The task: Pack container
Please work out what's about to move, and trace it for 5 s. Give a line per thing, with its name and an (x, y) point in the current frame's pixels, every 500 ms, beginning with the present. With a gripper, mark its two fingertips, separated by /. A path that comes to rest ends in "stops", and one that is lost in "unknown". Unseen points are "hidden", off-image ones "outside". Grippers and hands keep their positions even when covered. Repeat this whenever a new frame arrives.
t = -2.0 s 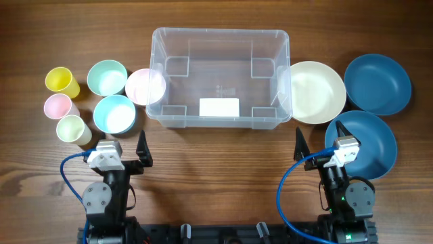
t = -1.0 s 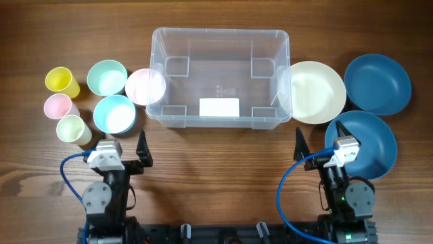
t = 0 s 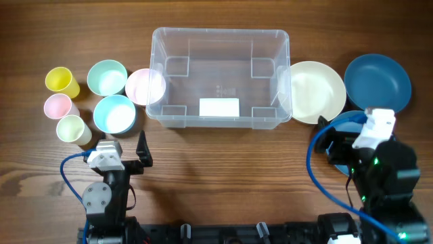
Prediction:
dark blue plate: (361, 145) (361, 145) (361, 145) (361, 145) (361, 145) (361, 145) (361, 145) (358, 146) (347, 147) (346, 137) (325, 102)
robot's right gripper: (321, 119)/(361, 123) (344, 141)/(384, 159) (365, 136)/(402, 162) (396, 120)/(427, 153) (409, 121)/(427, 156) (376, 146)/(391, 178) (365, 159)/(375, 185) (364, 169)/(369, 182) (364, 179)/(364, 179) (374, 166)/(374, 166) (386, 100)/(386, 101)

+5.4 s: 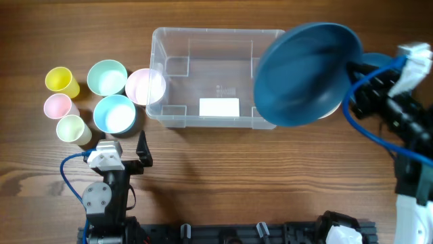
clear plastic bin: (220, 78) (220, 78) (220, 78) (220, 78) (220, 78) (220, 78) (220, 78) (216, 80) (211, 82) stops
dark blue plate: (308, 74) (257, 69) (235, 75) (236, 84) (237, 86) (237, 86) (237, 86) (235, 88) (231, 91) stops
cream plate: (311, 88) (311, 88) (311, 88) (311, 88) (311, 88) (311, 88) (311, 88) (308, 93) (304, 100) (314, 86) (324, 72)
robot's right gripper: (345, 63)/(345, 63) (274, 52)/(275, 52) (268, 67)/(269, 67) (266, 76)/(268, 75) (266, 71)/(281, 69) (367, 77)/(383, 86) (331, 101)/(350, 113) (326, 111)/(339, 121) (332, 118)/(332, 118) (352, 108)/(352, 108) (362, 88)/(363, 88)

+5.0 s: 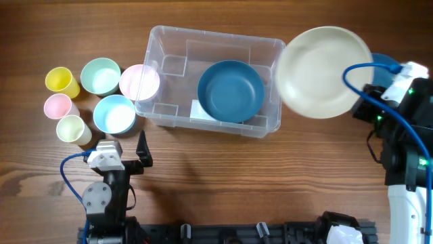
cream plate: (324, 72) (231, 87) (234, 91) (230, 95) (230, 95) (230, 95) (230, 95) (230, 94) (233, 90) stops
robot's right gripper: (362, 88)/(363, 88) (271, 76)/(271, 76) (265, 75)/(266, 75) (252, 77)/(278, 74) (259, 86)/(260, 86) (257, 129)/(257, 129) (244, 147)/(244, 147) (252, 138)/(252, 138) (261, 130)/(261, 130) (262, 129)/(263, 129) (258, 133)/(259, 133)

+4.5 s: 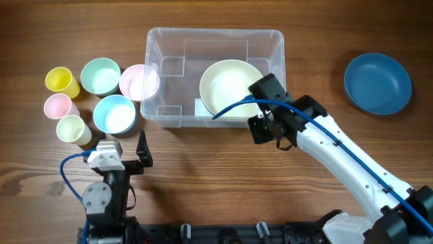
dark blue plate: (378, 83) (378, 83) (378, 83) (378, 83) (378, 83) (366, 87) (347, 49) (318, 44) (284, 62) (249, 80) (235, 87)
robot's right gripper: (262, 129)/(263, 129) (258, 133)/(259, 133) (370, 106)/(372, 108) (388, 96)/(405, 123) (381, 99)/(396, 124) (387, 112)/(387, 112) (399, 66)/(399, 66) (267, 53)/(267, 53) (268, 67)/(269, 67) (277, 67)/(294, 68) (361, 66)/(398, 87)

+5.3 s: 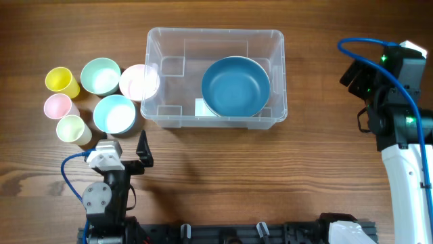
light blue bowl: (114, 115) (114, 115) (114, 115) (114, 115) (114, 115) (113, 117) (109, 111) (115, 97) (166, 56) (192, 35) (194, 55)
robot's left gripper: (106, 133)/(142, 131) (84, 144)/(119, 130) (115, 143)/(142, 123) (109, 155)/(117, 125) (107, 146)/(110, 127) (110, 142)/(111, 136) (108, 139)/(108, 139) (104, 110)/(104, 110) (154, 65)/(154, 65) (174, 45)/(174, 45) (175, 62)/(175, 62)

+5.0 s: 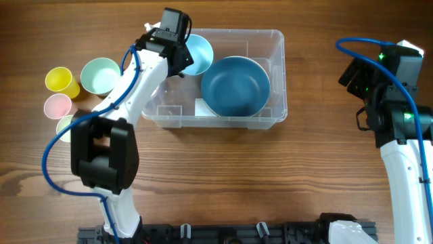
light blue bowl: (194, 55) (185, 72) stops
pink bowl: (139, 83) (139, 83) (139, 83) (139, 83) (137, 84) (124, 75) (119, 58) (146, 63) (173, 68) (185, 70) (185, 70)
robot's left gripper: (175, 62)/(175, 62) (153, 67)/(171, 57) (105, 95)/(123, 74) (127, 109)/(139, 88) (132, 104)/(135, 98) (126, 102)/(126, 102) (112, 65)/(112, 65) (164, 70)/(164, 70) (170, 70)/(173, 68) (145, 61)/(165, 48) (72, 111)/(77, 88)

